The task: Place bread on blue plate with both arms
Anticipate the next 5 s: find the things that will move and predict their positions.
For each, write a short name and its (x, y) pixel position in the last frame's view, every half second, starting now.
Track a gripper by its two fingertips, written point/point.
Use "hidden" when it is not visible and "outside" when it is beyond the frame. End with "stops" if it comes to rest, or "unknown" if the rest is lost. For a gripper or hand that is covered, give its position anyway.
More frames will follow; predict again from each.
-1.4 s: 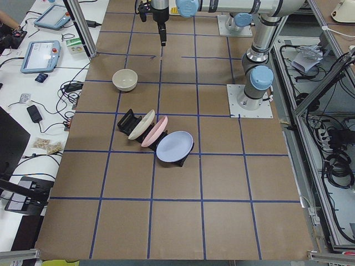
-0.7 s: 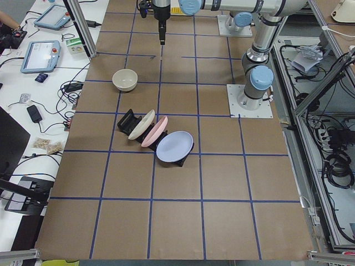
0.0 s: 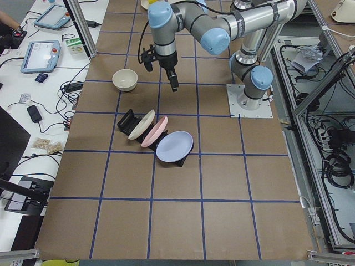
blue plate: (175, 146) (175, 146) (175, 146) (175, 146) (175, 146) (175, 146) (175, 147) (177, 144) (184, 136) (186, 119) (178, 93)
yellow ridged bread: hidden hidden (180, 11) (180, 11) (180, 11) (180, 11) (180, 11) (179, 9) (177, 4) (173, 2) (169, 4)
right gripper: (174, 91)/(176, 90) (180, 118)/(183, 116) (186, 145)/(189, 142) (188, 158)/(192, 155) (187, 158)/(191, 154) (186, 157)/(190, 154) (186, 157)/(189, 154) (189, 154)/(191, 151) (195, 144)/(198, 142) (194, 128)/(197, 125) (184, 102)/(185, 100)

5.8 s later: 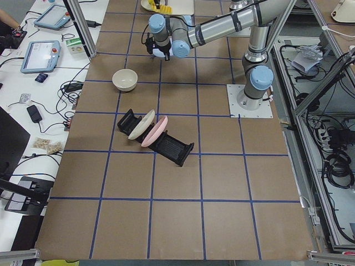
yellow ridged bread: (161, 9) (158, 20) (160, 32) (163, 43) (168, 48) (172, 51) stops
right gripper: (168, 60)/(168, 58) (169, 61)/(169, 58) (168, 62)/(168, 59) (167, 63)/(167, 61) (166, 55)/(166, 53) (165, 46)/(165, 43) (164, 44)/(164, 42) (163, 43)/(163, 40) (162, 41)/(162, 39) stops
left gripper: (158, 9)/(158, 7) (155, 21)/(155, 19) (157, 33)/(157, 30) (160, 44)/(160, 41) (164, 49)/(164, 47) (168, 50)/(168, 47) (166, 45)/(166, 42) (164, 40)/(164, 37) (162, 36)/(162, 34) stops

